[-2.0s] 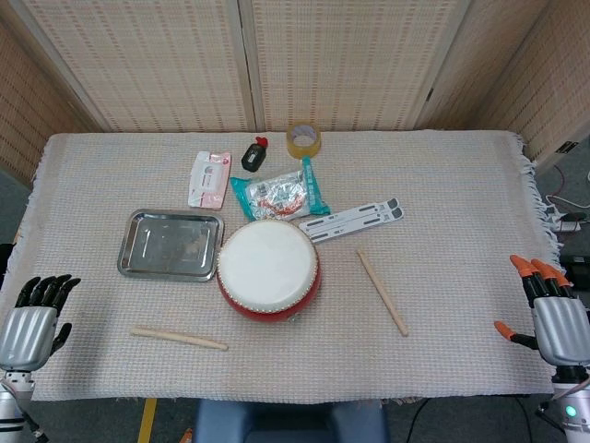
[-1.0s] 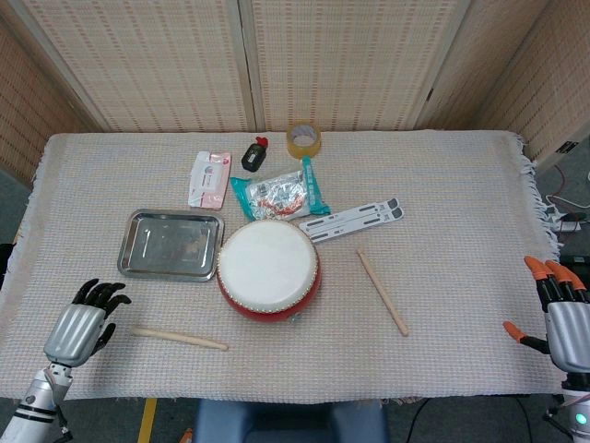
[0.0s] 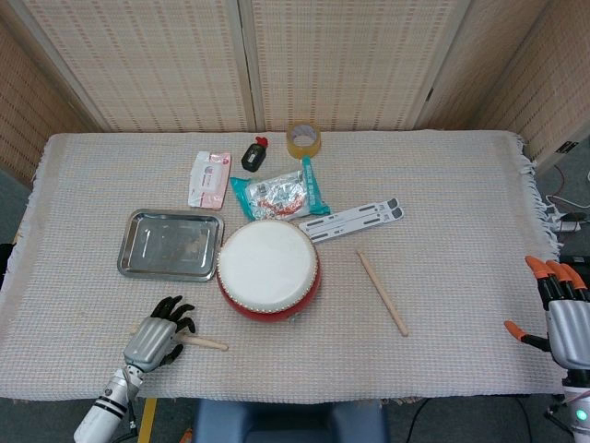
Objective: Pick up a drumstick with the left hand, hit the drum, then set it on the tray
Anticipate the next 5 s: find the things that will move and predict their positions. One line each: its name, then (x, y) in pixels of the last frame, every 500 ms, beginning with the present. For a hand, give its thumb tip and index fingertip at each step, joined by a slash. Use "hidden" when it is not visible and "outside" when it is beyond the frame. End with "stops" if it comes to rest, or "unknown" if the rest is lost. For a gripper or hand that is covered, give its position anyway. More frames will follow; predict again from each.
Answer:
wooden drumstick: (179, 339) (179, 339) (178, 339) (181, 336) (175, 325) (156, 307) (150, 302) (157, 295) (160, 289) (156, 291) (152, 288)
left robot hand: (182, 346)/(194, 331) (184, 346)/(195, 335) (184, 345)/(195, 337) (187, 342)/(196, 336) (173, 329)/(178, 316) (154, 312)/(159, 300) (148, 306)/(162, 293) (155, 299)/(170, 291) (160, 290)/(175, 286) (159, 293)/(179, 291) (160, 293)/(180, 291)

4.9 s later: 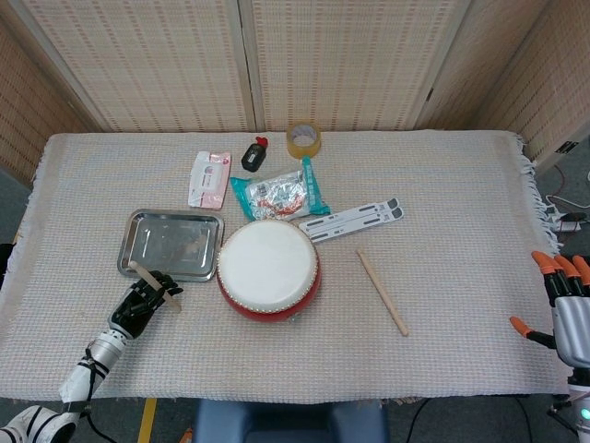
wooden drumstick: (156, 287) (139, 293) (145, 301) (151, 306) (155, 309) (158, 313) (162, 320) (166, 341) (170, 330) (171, 322) (169, 307)
left robot hand: (161, 292)/(182, 290) (153, 299)/(171, 298) (163, 300)/(174, 306) (166, 304)/(179, 315) (176, 311)/(183, 326) (188, 329)/(175, 331) (193, 337)/(172, 339) (197, 345)/(172, 351) (198, 338)/(171, 349) (194, 329)/(168, 344) (185, 312)/(163, 321)

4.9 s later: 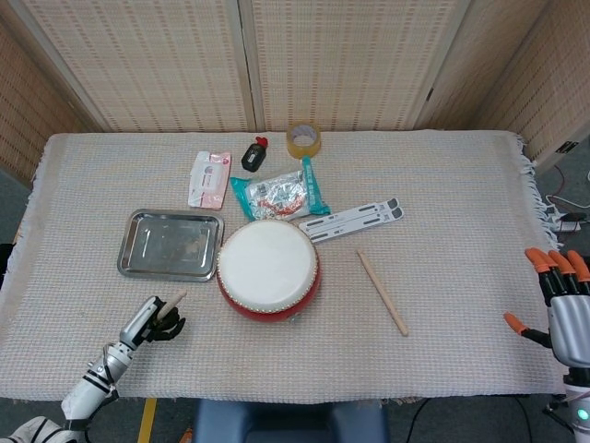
wooden drumstick: (163, 314) (190, 282) (213, 258) (217, 258) (221, 255) (222, 249) (225, 250) (225, 245) (228, 258) (220, 248) (220, 247)
left robot hand: (184, 319)/(160, 330) (187, 284)/(175, 285) (192, 256)/(190, 249) (196, 256)/(193, 250) (199, 254)/(196, 249) (201, 250)/(197, 245) (203, 249)/(199, 243) (206, 246)/(201, 241) (210, 258)/(205, 252) (200, 250)/(195, 244) (200, 250)/(195, 244)
right robot hand: (505, 314)/(526, 250) (504, 309)/(523, 244) (503, 305)/(522, 241) (506, 307)/(525, 242) (508, 309)/(527, 243) (505, 312)/(521, 248) (500, 318)/(511, 256) (499, 318)/(508, 257) (501, 317)/(513, 256) stops

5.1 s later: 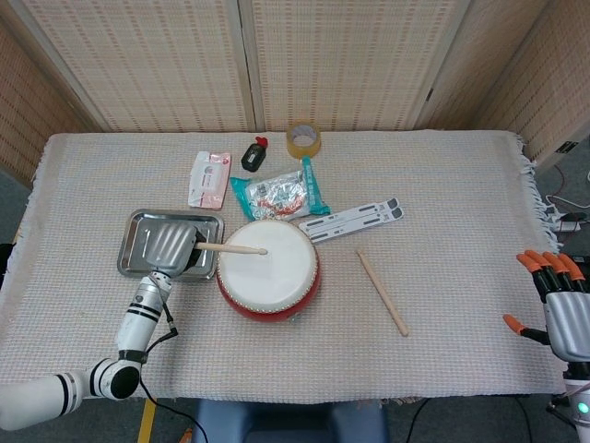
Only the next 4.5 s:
wooden drumstick: (219, 247) (222, 251) (173, 212) (159, 220) (172, 223) (183, 225) (187, 234) (190, 226) (189, 231) (189, 234)
left robot hand: (200, 250)/(195, 244) (201, 250)/(197, 245) (161, 221)/(153, 218) (141, 225)/(136, 219) (154, 228)/(151, 221) (166, 231)/(171, 219) (164, 244)/(180, 196) (163, 239)/(173, 192) (135, 248)/(138, 203) (91, 290)/(92, 246)

